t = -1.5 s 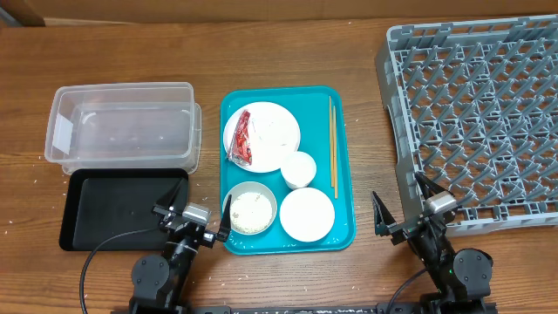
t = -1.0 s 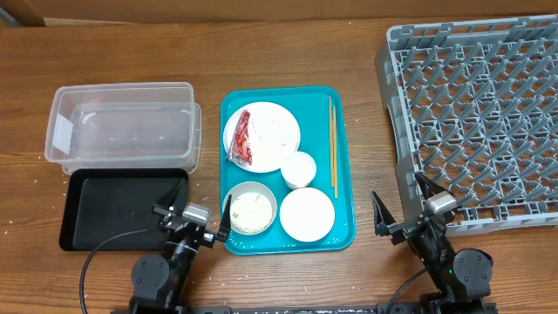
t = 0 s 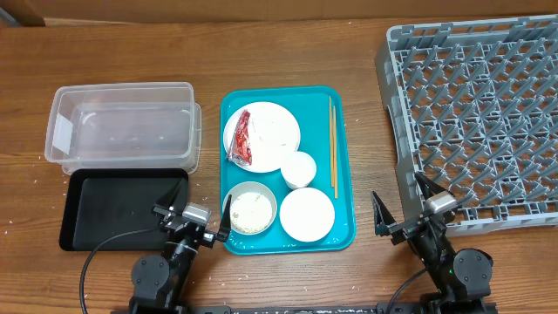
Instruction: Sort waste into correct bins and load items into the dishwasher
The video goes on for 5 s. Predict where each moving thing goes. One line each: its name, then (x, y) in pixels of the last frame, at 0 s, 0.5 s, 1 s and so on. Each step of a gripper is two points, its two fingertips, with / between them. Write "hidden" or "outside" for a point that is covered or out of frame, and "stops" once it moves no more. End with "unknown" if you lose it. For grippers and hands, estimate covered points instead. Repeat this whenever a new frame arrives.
white cup: (298, 170) (298, 170) (298, 170) (298, 170) (298, 170) (298, 170) (298, 170) (291, 162) (298, 150) (354, 147) (409, 143)
robot's left gripper: (184, 179)/(229, 196) (184, 179)/(229, 196) (208, 179)/(249, 208) (199, 181)/(244, 212) (214, 161)/(254, 179) (249, 178)/(280, 182) (271, 165)/(291, 166) (275, 163)/(275, 163) (282, 144)/(282, 144) (283, 147)/(283, 147) (284, 144)/(281, 150)
robot's right gripper: (373, 192)/(415, 173) (372, 192)/(414, 174) (361, 205)/(394, 183) (376, 193)/(414, 175) (376, 188)/(418, 178) (379, 165)/(420, 175) (369, 169)/(407, 178) (369, 168)/(407, 177) (334, 170)/(350, 147) (301, 174)/(308, 153) (325, 160)/(333, 147)

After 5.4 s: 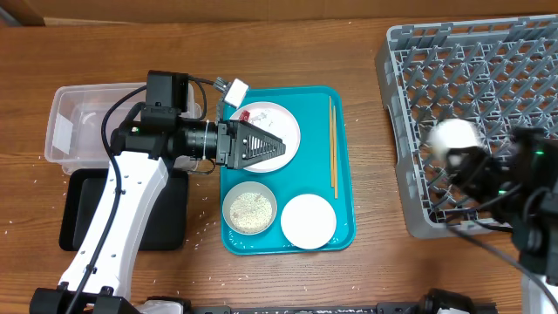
white cup: (453, 140) (481, 158) (485, 169) (485, 174) hidden hidden hidden hidden hidden hidden hidden
grey bowl: (249, 208) (249, 208) (249, 208) (244, 205) (231, 198) (217, 191) (172, 189) (159, 184) (154, 179) (153, 179) (158, 182)
white rice: (250, 212) (250, 212) (250, 212) (244, 209) (230, 202) (216, 196) (158, 203) (145, 212) (148, 211) stops
robot's left gripper: (281, 143)/(284, 148) (278, 148)/(286, 150) (278, 149)/(286, 150) (255, 184)/(290, 183) (263, 190)/(281, 189) (268, 200)/(268, 200) (170, 176)/(170, 176) (156, 174)/(156, 174) (148, 170)/(148, 170) (150, 171)/(150, 171) (152, 173)/(152, 173)
robot's right gripper: (456, 155)/(479, 171) (481, 156)/(502, 177) (477, 158)/(508, 195) (387, 155)/(420, 165) (369, 167)/(404, 173) stops

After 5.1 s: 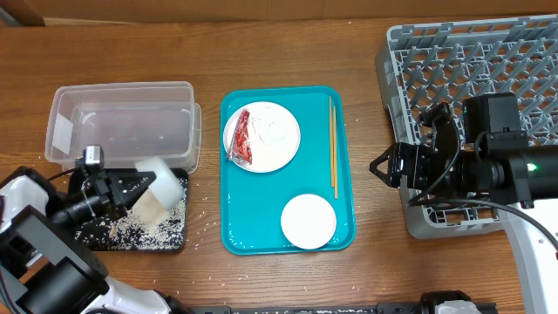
grey bowl: (160, 182) (189, 182) (229, 197) (246, 205) stops
crumpled white napkin: (269, 130) (269, 130) (269, 130) (269, 130) hidden hidden hidden hidden (162, 143) stops
red wrapper: (241, 139) (241, 139) (241, 139) (241, 139) (241, 139) (241, 139) (241, 139) (241, 139) (241, 139) (238, 133) (234, 126)
robot's left gripper: (156, 174)/(156, 174) (199, 180)/(199, 180) (262, 204)/(262, 204) (249, 181)/(275, 183) (254, 125)/(283, 128) (267, 136)/(280, 138) (257, 135)/(257, 135) (174, 126)/(184, 124) (171, 120)/(209, 110) (227, 137)/(246, 137) (234, 140)/(234, 140)

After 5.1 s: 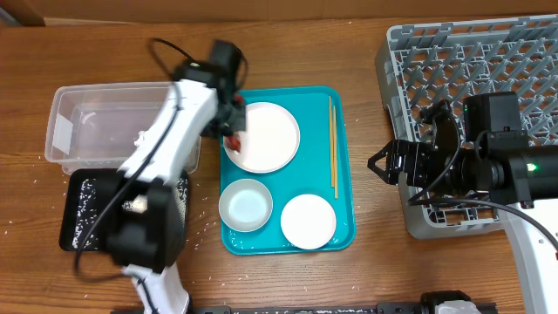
red wrapper: (234, 125) hidden hidden (167, 120) stops
robot's left gripper: (227, 131)/(227, 131) (146, 132)/(171, 123) (151, 132)/(191, 126) (141, 175)/(199, 171) (148, 175)/(205, 172) (134, 169)/(193, 177) (162, 181)/(212, 191) (173, 181)/(219, 190) stops
robot's right gripper: (369, 166)/(408, 172) (369, 167)/(408, 173) (372, 164)/(413, 170) (377, 149)/(420, 153) (377, 149)/(420, 154) (378, 149)/(420, 154) (378, 149)/(420, 154) (378, 149)/(420, 154) (364, 140)/(401, 145) (284, 157)/(312, 156) (279, 162)/(303, 162)

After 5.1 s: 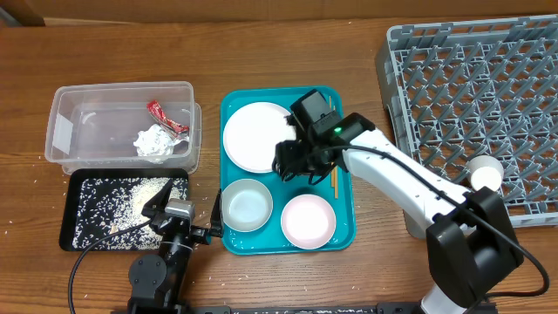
wooden chopstick: (331, 141) (331, 141) (331, 141) (329, 142) (324, 138) (367, 122) (437, 106) hidden hidden hidden hidden
robot's right gripper: (273, 172)/(296, 171) (259, 195)/(274, 190) (291, 151)/(307, 148) (320, 149)/(333, 148) (323, 156)/(324, 156) (376, 104)/(376, 104) (429, 128)/(429, 128) (366, 143)/(391, 136) (322, 156)/(341, 155) (334, 165)/(342, 165) (333, 168)/(341, 168)

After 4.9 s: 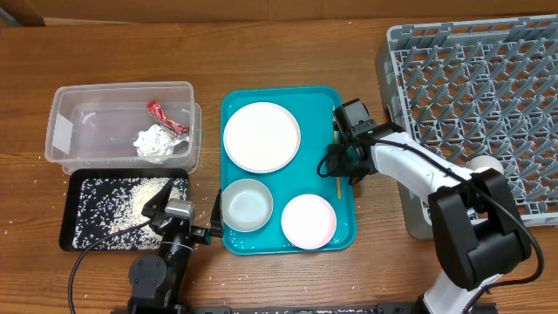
wooden chopstick: (337, 152) (348, 128) (387, 96) (416, 112) (414, 131) stops
small pinkish-white plate: (309, 222) (309, 222) (309, 222) (309, 222) (309, 222) (314, 215) (314, 211) (314, 208) (313, 206) (366, 178) (431, 145)
robot's right gripper: (333, 168)/(343, 168) (339, 162)/(339, 162) (415, 114)/(415, 114) (390, 140)/(405, 135) (313, 197)/(323, 193) (326, 207)/(332, 205) (337, 186)/(352, 182) (337, 203)/(342, 202) (338, 208)/(338, 208) (374, 110)/(374, 110) (488, 120)/(488, 120)

